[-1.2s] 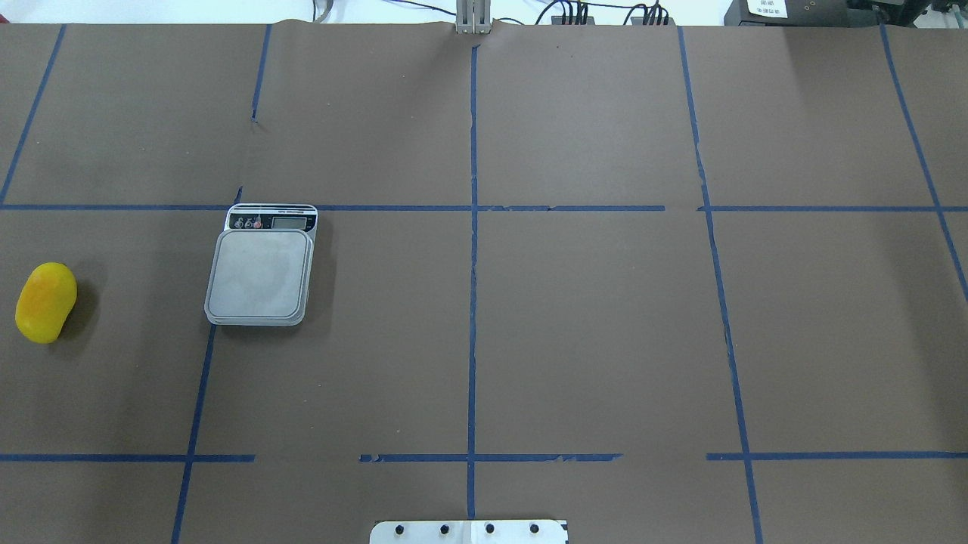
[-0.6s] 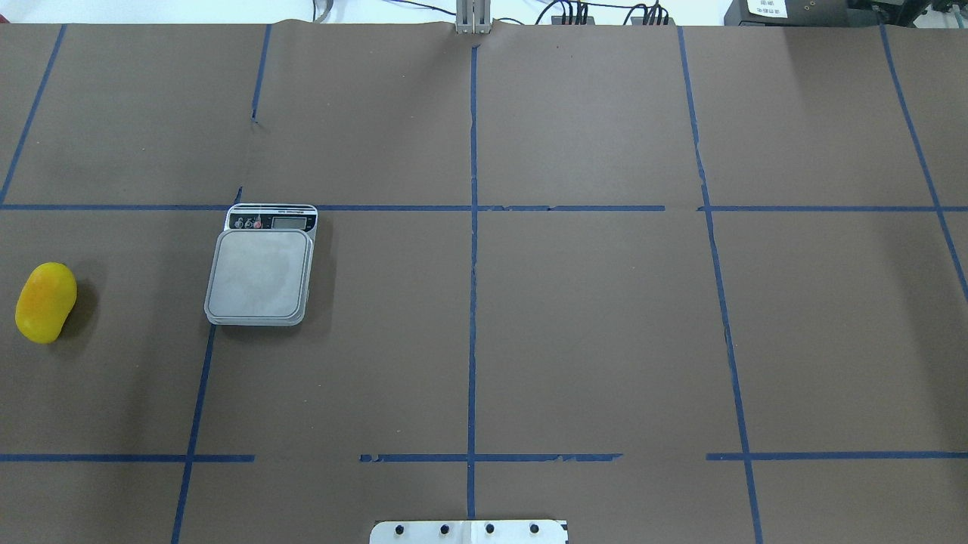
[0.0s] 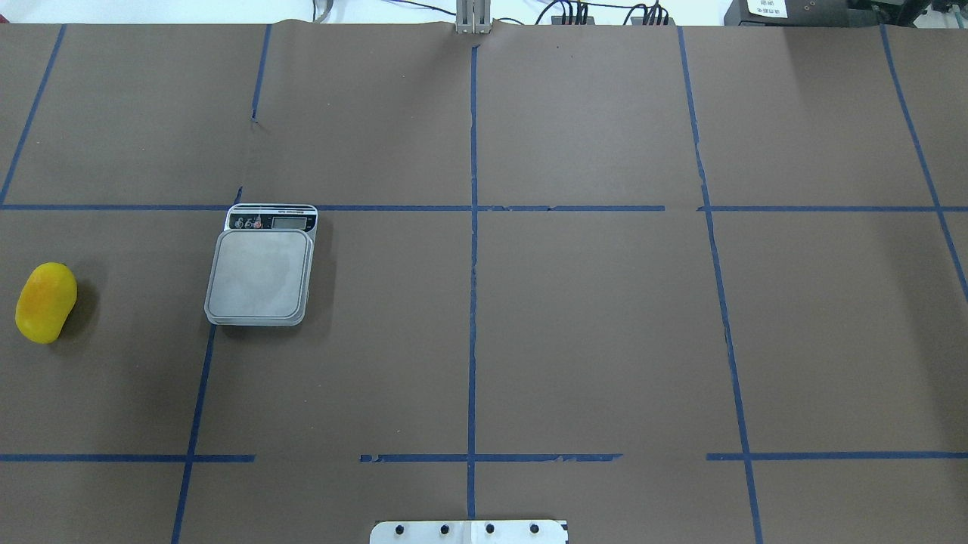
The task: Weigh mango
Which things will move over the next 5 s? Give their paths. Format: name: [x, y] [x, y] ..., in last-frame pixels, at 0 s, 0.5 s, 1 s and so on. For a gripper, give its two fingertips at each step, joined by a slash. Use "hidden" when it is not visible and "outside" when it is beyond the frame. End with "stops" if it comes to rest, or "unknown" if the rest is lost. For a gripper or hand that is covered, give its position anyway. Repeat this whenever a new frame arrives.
yellow mango: [45, 302] [45, 302] [45, 302] [45, 302] [45, 302] [47, 302] [54, 300] [68, 293] [190, 234] [237, 258] [234, 271]
black robot gripper: outside [54, 260]/[0, 264] [52, 276]/[0, 280] [57, 292]/[0, 296] [67, 301]/[9, 304] [77, 306]/[20, 306] [81, 305]/[25, 305] [97, 295]/[39, 295] [218, 231]/[167, 232] [265, 255]/[215, 256] [260, 268]/[212, 268]

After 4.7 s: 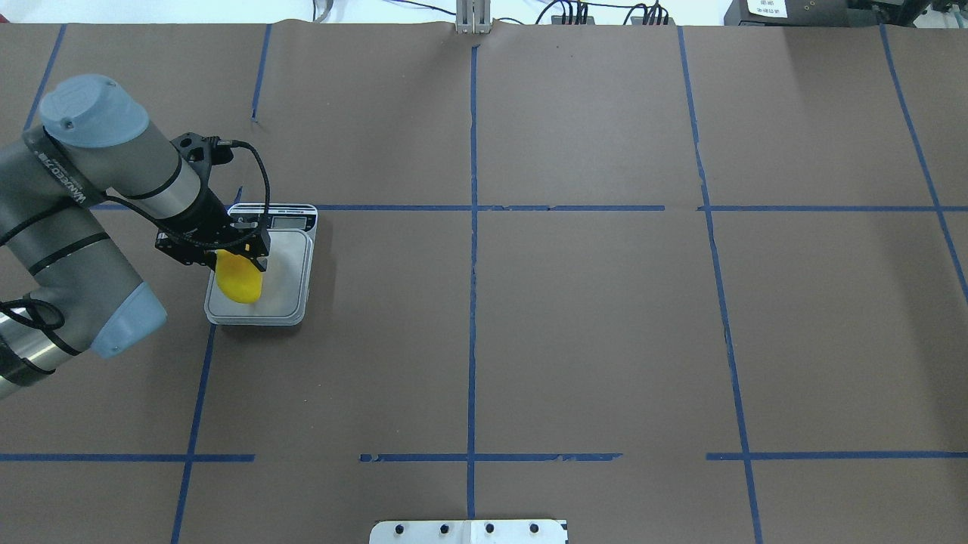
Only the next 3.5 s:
black robot gripper: [265, 266]/[215, 266] [260, 267]/[209, 268] [264, 257]/[200, 265] [219, 231]/[152, 234] [119, 190]/[50, 183] outside outside outside

